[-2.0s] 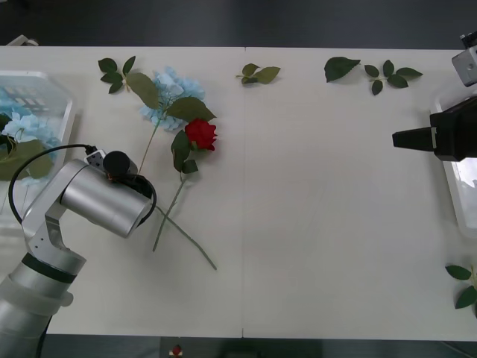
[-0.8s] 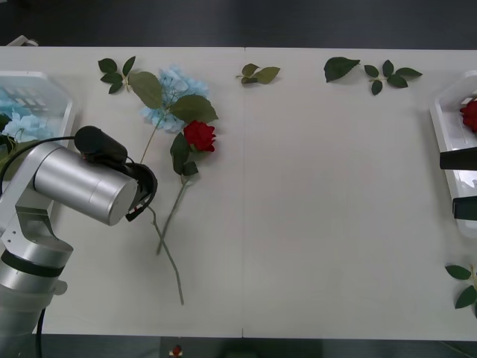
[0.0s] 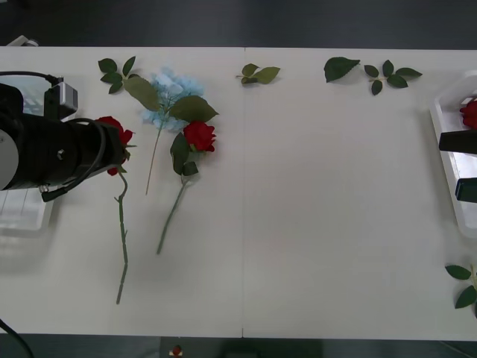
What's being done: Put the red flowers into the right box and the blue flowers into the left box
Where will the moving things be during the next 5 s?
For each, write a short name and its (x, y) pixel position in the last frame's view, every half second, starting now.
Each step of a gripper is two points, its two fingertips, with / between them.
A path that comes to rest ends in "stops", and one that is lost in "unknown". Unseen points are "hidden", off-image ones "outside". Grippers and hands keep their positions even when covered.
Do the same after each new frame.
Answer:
red rose with bare stem: (119, 192) (118, 146) (180, 154) (252, 169) (312, 161) (320, 155) (319, 153) (325, 148) (372, 92) hidden hidden
blue hydrangea: (169, 115) (174, 123) stops
robot's left gripper: (120, 154)/(113, 158) (125, 122)/(120, 121) (182, 143)/(181, 140) (252, 147)/(251, 146) (313, 130)/(311, 131) (321, 114)/(319, 116) (321, 113)/(319, 116) (304, 124)/(297, 129) (200, 178)/(196, 165) (118, 168)/(105, 163) (128, 115)/(98, 116)
robot's right gripper: (459, 184)/(443, 142) (459, 183)/(442, 142) (459, 184)/(442, 143) (394, 249)/(375, 209) (339, 246)/(328, 217) (308, 238)/(303, 211) (308, 217)/(307, 213) (308, 213)/(308, 213) (354, 160)/(354, 159) (460, 133)/(460, 133) outside

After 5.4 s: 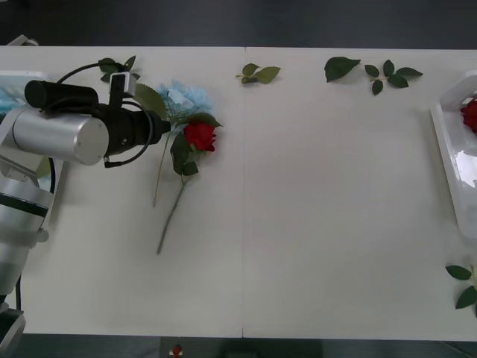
blue hydrangea: (174, 123) (174, 123) (168, 121) (128, 95) (81, 60) hidden hidden hidden hidden hidden hidden
robot's left gripper: (168, 126)/(139, 127) (174, 141)/(145, 141) (165, 143)/(156, 143) (152, 129)/(152, 129) outside outside outside outside outside (141, 139)/(111, 132) (181, 168)/(151, 159)
robot's right gripper: outside outside (472, 137)/outside (400, 140)/(419, 124) (367, 177)/(366, 138) (343, 212)/(338, 164) stops

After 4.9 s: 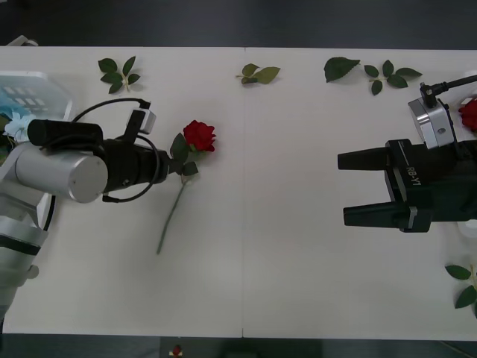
red rose with leaves: (187, 172) (187, 172) (187, 168) (187, 156) (136, 148) (145, 134) (221, 124) (270, 106) (277, 95) stops
robot's left gripper: (179, 164)/(149, 156) (197, 165)/(164, 157) (201, 162)/(179, 155) (196, 147)/(195, 147) (151, 131)/(151, 131) (139, 119)/(139, 119) (230, 112)/(230, 112) (279, 83)/(279, 84) (281, 72)/(281, 72) stops
robot's right gripper: (343, 211)/(337, 163) (343, 210)/(337, 162) (344, 210)/(337, 162) (344, 210)/(337, 162) (344, 209)/(337, 162) (345, 206)/(337, 160) (345, 206)/(337, 160) (344, 202)/(338, 157) (323, 198)/(320, 160) (290, 198)/(293, 162) (264, 195)/(272, 162)

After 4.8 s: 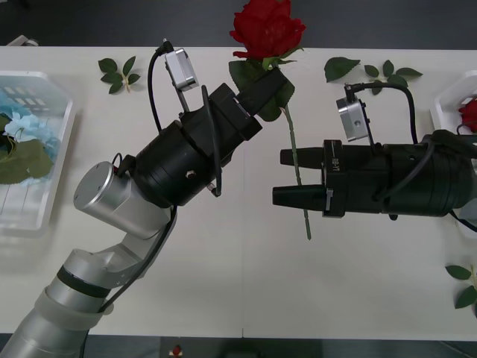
red rose with leaves: (277, 95) (277, 95) (276, 95) (286, 87) (329, 58) hidden hidden hidden hidden hidden hidden
robot's left gripper: (280, 71)/(280, 71) (280, 71)/(280, 71) (281, 70)/(279, 73) (255, 112)/(250, 112) (160, 206)/(148, 187) (131, 164)/(118, 145) (162, 169)/(150, 146) stops
robot's right gripper: (272, 191)/(278, 158) (263, 188)/(269, 165) (266, 174)/(266, 173) (267, 171)/(267, 170) (345, 131)/(345, 131) outside outside outside outside (437, 146)/(445, 129) (416, 193)/(396, 160)

